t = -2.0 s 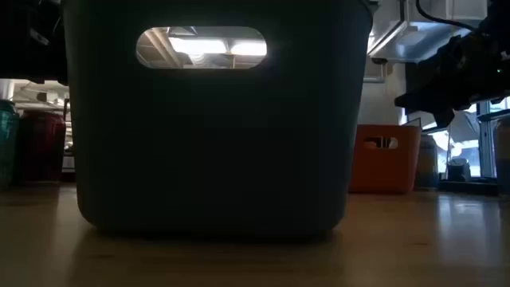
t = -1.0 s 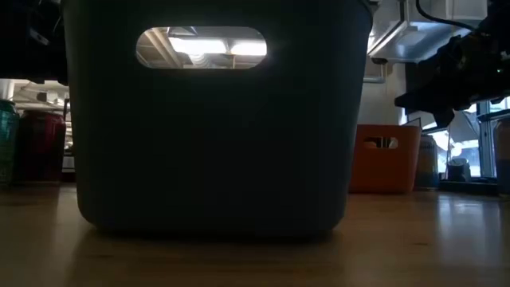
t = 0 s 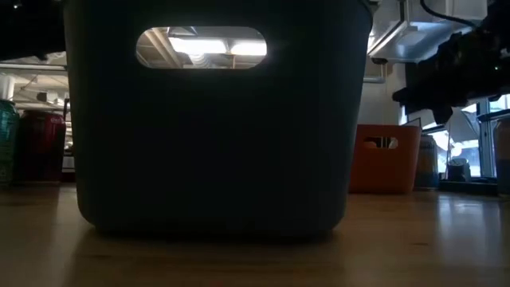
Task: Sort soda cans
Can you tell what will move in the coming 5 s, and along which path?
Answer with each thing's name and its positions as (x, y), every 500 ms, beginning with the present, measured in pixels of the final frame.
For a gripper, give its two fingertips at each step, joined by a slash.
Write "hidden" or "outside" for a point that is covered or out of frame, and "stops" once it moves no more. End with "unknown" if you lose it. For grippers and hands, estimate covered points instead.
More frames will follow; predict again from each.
left gripper: (112, 52)/(120, 52) (109, 59)/(117, 59) (106, 66)/(115, 66) (104, 72)/(113, 72) outside outside outside outside (78, 58)/(98, 55) (72, 52)/(92, 49) (45, 74)/(30, 56)
right gripper: (392, 95)/(394, 99) (389, 86)/(391, 90) (386, 78)/(388, 82) (384, 71)/(386, 75) (385, 69)/(386, 73) (385, 70)/(386, 74) (384, 75)/(386, 78) (384, 80)/(386, 83) (384, 82)/(386, 86) stops

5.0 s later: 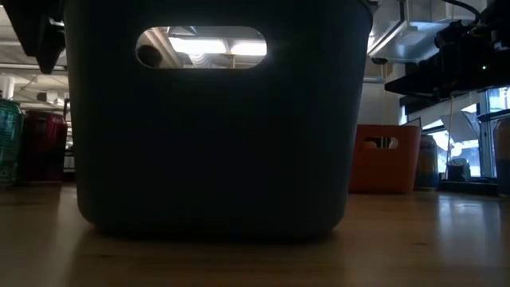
left gripper: (45, 74)/(30, 56) (45, 76)/(33, 59) (34, 83)/(17, 67) (15, 102)/(0, 92) (16, 104)/(0, 95) (19, 108)/(0, 100) (19, 108)/(0, 100) (43, 104)/(31, 96) (60, 102)/(53, 93) (40, 103)/(31, 94) (21, 103)/(9, 95)
right gripper: (384, 85)/(386, 89) (384, 85)/(386, 89) (385, 94)/(387, 98) (386, 95)/(387, 99) (386, 95)/(387, 99) (386, 95)/(387, 99) (386, 95)/(387, 99) (386, 95)/(387, 99) (386, 96)/(387, 100) stops

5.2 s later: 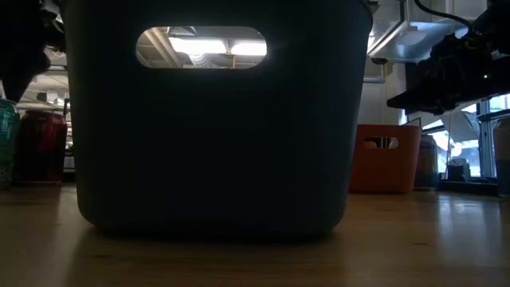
green soda can: (4, 143) (4, 143) (6, 143) (22, 142) (38, 141) (49, 120) hidden hidden hidden hidden hidden
left gripper: (13, 104)/(0, 96) (12, 119)/(0, 113) (15, 132)/(1, 129) (31, 136)/(9, 134) (46, 140)/(16, 140) (65, 108)/(45, 105) outside (182, 107)/(166, 107) (190, 124)/(171, 124) (197, 135)/(178, 135) (203, 140)/(183, 140)
right gripper: (386, 101)/(388, 105) (386, 102)/(388, 106) (386, 102)/(388, 106) (386, 102)/(388, 106) (386, 102)/(388, 106) (386, 102)/(388, 106) (387, 104)/(389, 108) (388, 107)/(390, 111) (389, 110)/(391, 114) stops

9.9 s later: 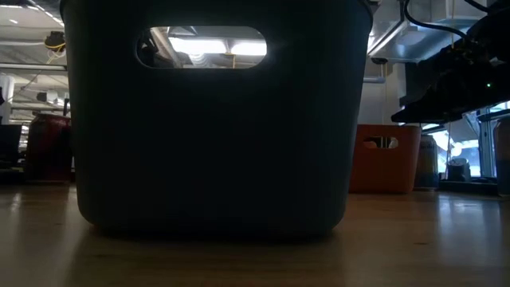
left gripper: outside outside outside outside outside outside outside (185, 122)/(164, 122) (193, 130)/(173, 130) (199, 136)/(179, 136) (199, 136)/(179, 136)

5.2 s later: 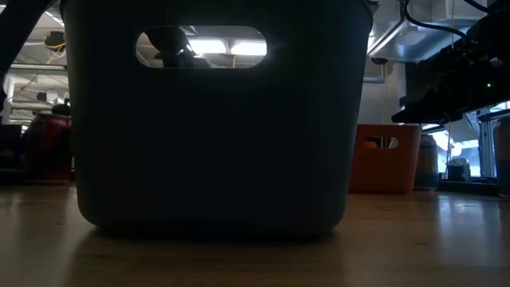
left gripper: (199, 136)/(179, 136) (202, 137)/(179, 137) (205, 138)/(179, 138) (207, 140)/(179, 140) (204, 131)/(174, 131) (197, 108)/(171, 104) (187, 75)/(169, 65) outside outside outside outside

